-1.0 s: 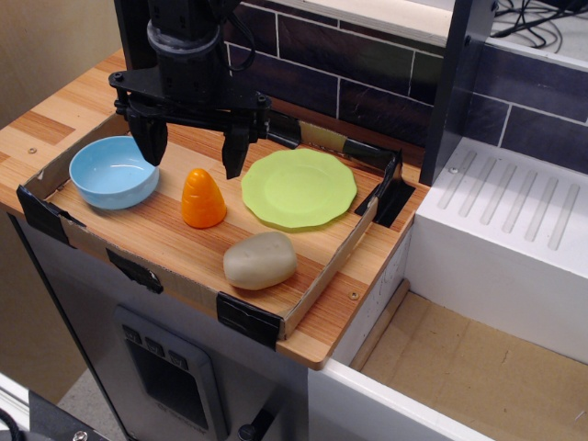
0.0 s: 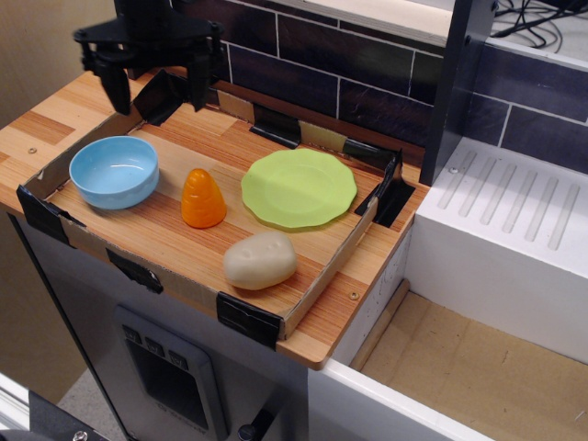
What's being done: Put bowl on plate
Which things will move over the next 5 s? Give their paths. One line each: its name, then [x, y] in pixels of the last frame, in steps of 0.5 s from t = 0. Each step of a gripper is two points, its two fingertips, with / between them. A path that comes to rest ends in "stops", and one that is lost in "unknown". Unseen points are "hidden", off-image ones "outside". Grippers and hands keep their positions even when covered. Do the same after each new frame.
light blue bowl: [114, 172] [114, 172] [114, 172] [119, 166] [117, 148] [178, 128] [251, 136] [294, 154] [291, 172] stops
black gripper: [125, 115]/[198, 110] [137, 151]/[203, 146] [140, 165]/[203, 160] [151, 170]/[186, 168] [151, 152]/[168, 152] [212, 137]/[229, 140] [284, 146]/[302, 150] [325, 165]/[345, 170] [322, 184]/[340, 187] [314, 183]/[356, 187] [308, 140]/[380, 141]

